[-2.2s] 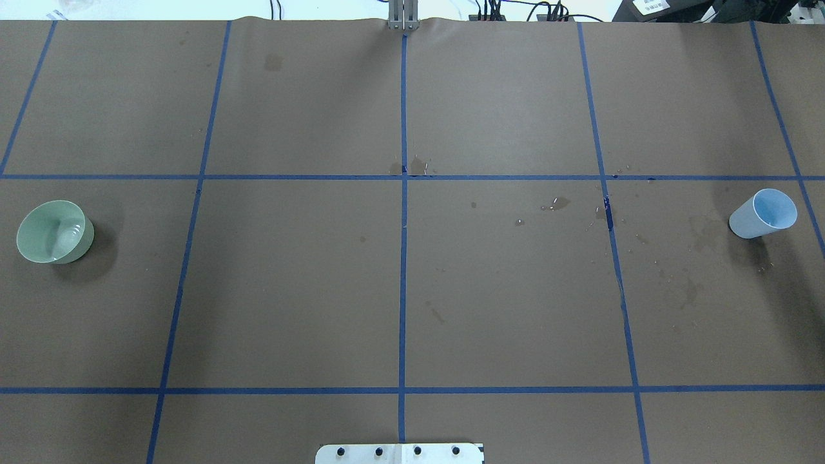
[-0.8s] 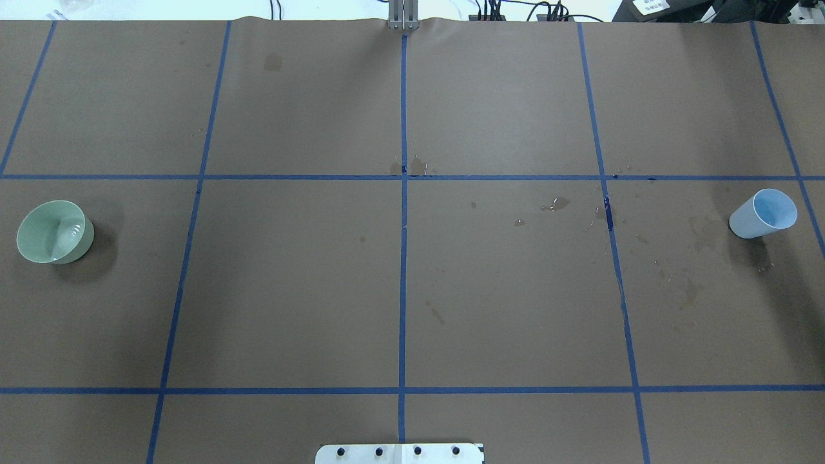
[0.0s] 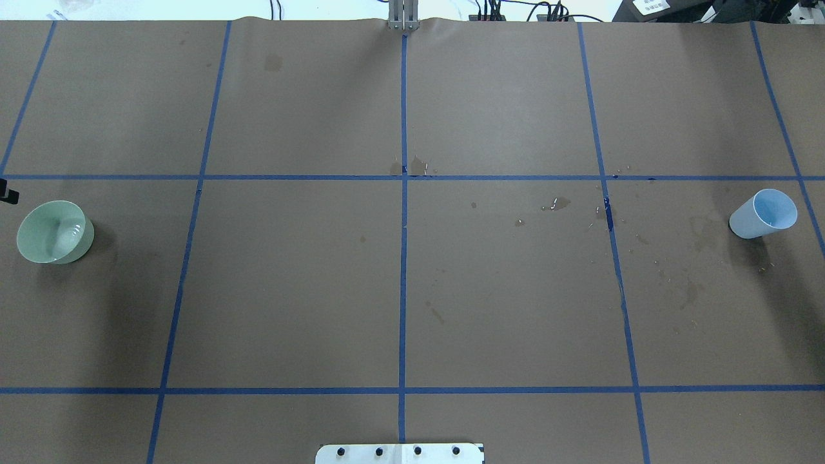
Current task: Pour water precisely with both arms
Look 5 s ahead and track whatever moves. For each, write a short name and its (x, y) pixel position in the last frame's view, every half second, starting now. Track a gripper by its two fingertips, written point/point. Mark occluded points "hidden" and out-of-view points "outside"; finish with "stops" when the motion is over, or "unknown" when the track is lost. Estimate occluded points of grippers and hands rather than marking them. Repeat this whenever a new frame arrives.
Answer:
pale green bowl: (55, 232) (55, 232) (57, 232) (60, 228) (79, 189) (216, 158) (338, 171) (393, 198) (410, 206) stops
robot's left gripper: outside/(14, 198) (2, 217)/(47, 217) (23, 228)/(56, 229) (41, 238)/(43, 238) (49, 199)/(50, 198) (172, 146)/(173, 145) (348, 197)/(350, 196) (384, 220)/(386, 219) (380, 215)/(383, 213) (360, 201)/(385, 189) (316, 172)/(368, 154)

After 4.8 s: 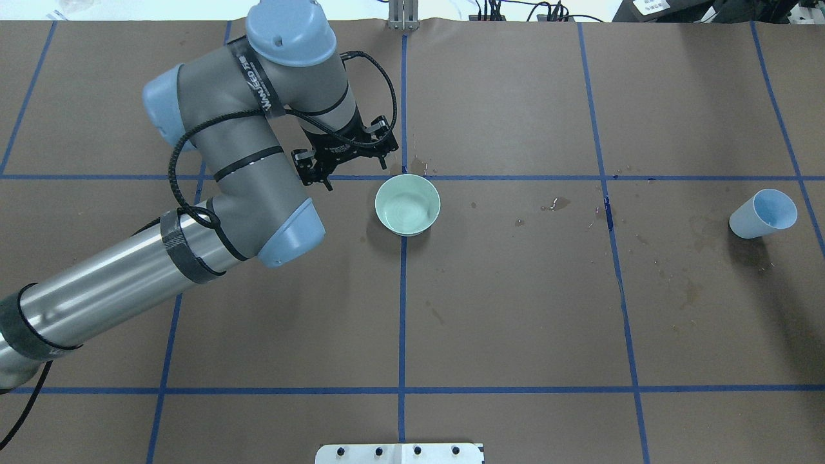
robot's left gripper: (333, 183)/(378, 165) (311, 169)/(364, 150) (305, 170)/(359, 152) (301, 176)/(354, 158) stops
robot's right gripper: outside outside outside outside outside outside (806, 229)/outside (751, 227)/(814, 234) (748, 230)/(808, 237) (743, 230)/(801, 238) (728, 232)/(784, 240)

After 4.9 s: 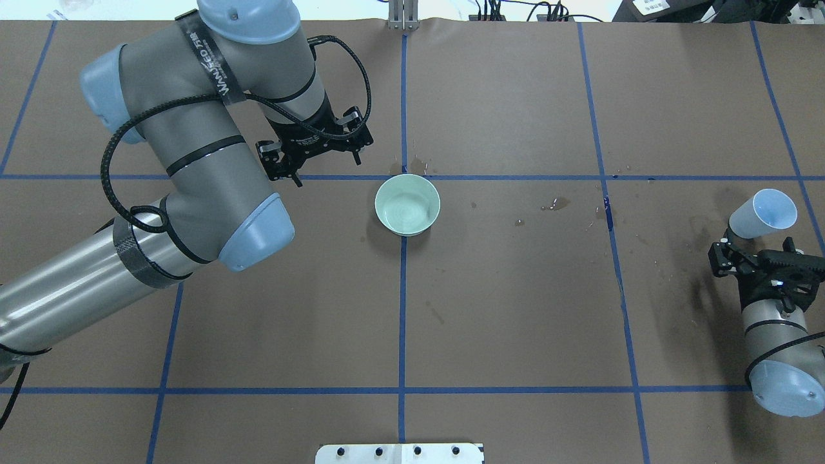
light blue cup: (763, 213) (763, 213) (765, 212) (767, 212) (767, 211) (767, 211) (771, 211) (767, 208) (767, 207) (769, 201) (770, 180)
robot's right gripper: (730, 232)/(786, 240) (725, 232)/(781, 240) (740, 227)/(796, 236) (745, 218)/(801, 227) (740, 212)/(796, 222) (737, 212)/(792, 222) (740, 213)/(794, 221) (732, 206)/(785, 214) (733, 202)/(786, 210) (742, 197)/(784, 204) (742, 179)/(782, 181)

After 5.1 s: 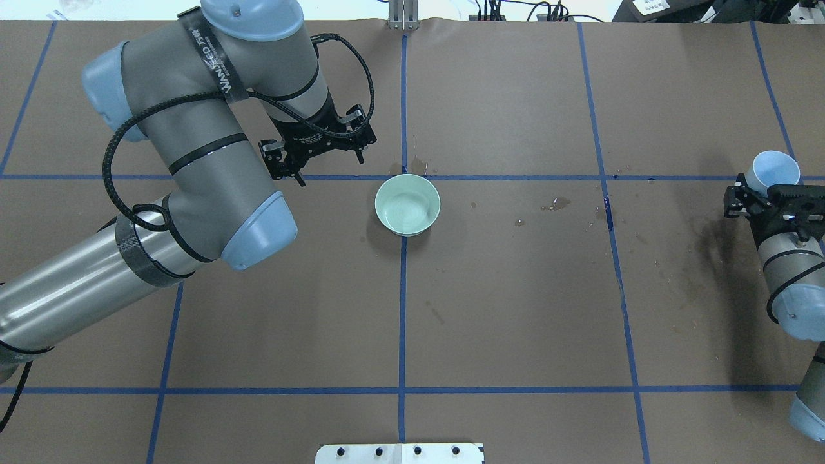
light blue cup: (770, 177) (740, 141) (656, 127) (591, 152) (544, 168) (493, 189) (452, 210) (442, 218) (440, 226) (438, 233) (441, 237)
robot's left gripper: (305, 179)/(358, 159) (305, 179)/(358, 159) (305, 178)/(358, 158) (291, 162)/(346, 143) (251, 139)/(311, 124) (205, 126)/(266, 117) (162, 124)/(224, 121) (144, 123)/(205, 122) stops
robot's right gripper: (741, 177)/(782, 178) (713, 150)/(752, 143) (627, 133)/(659, 116) (566, 173)/(588, 151) (528, 186)/(548, 161) (478, 215)/(498, 187) (442, 233)/(462, 205) (432, 240)/(454, 212) (431, 247)/(454, 219) (429, 254)/(451, 227) (435, 258)/(456, 230)

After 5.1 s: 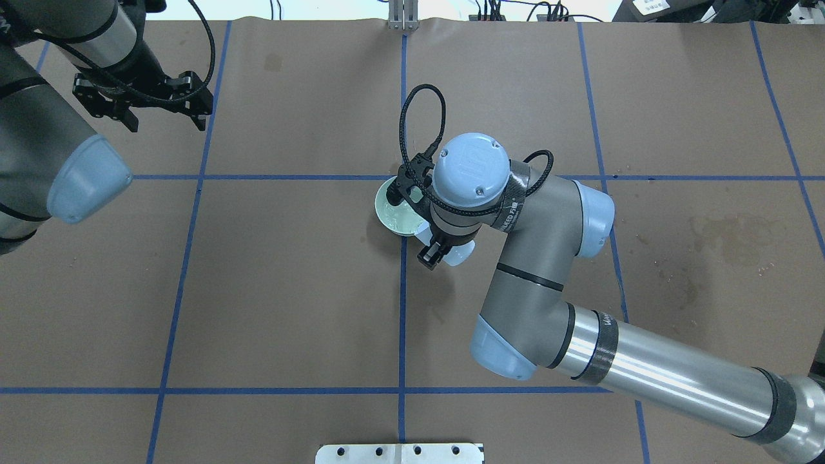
light blue cup: (442, 237) (444, 235) (445, 229) (440, 217) (447, 192) (515, 141) (607, 118) (652, 128) (703, 150) (737, 197) (726, 238)
robot's right gripper: (436, 258)/(457, 230) (439, 254)/(461, 226) (440, 248)/(463, 220) (429, 241)/(451, 214) (434, 213)/(458, 187) (500, 156)/(534, 135) (583, 134)/(624, 121) (613, 137)/(655, 132) (692, 153)/(736, 160) (706, 195)/(747, 207) (695, 231)/(734, 244)

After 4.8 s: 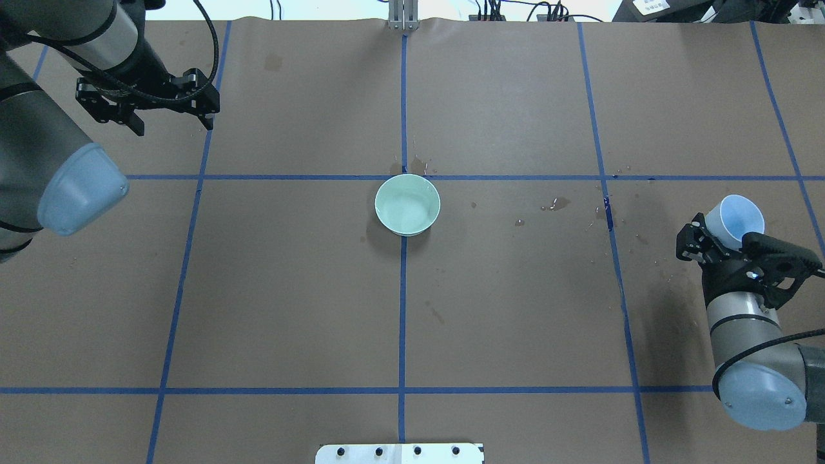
light blue cup: (730, 224) (721, 256) (720, 268) (720, 277) (720, 285) (721, 287) (718, 291) stops
robot's right gripper: (699, 216)/(739, 229) (691, 248)/(730, 260) (690, 269)/(728, 280) (691, 275)/(729, 285) (694, 277)/(732, 287) (695, 278)/(735, 289) (689, 280)/(741, 294) (682, 286)/(734, 300) (692, 289)/(746, 302) (698, 290)/(753, 302) (699, 286)/(756, 299)

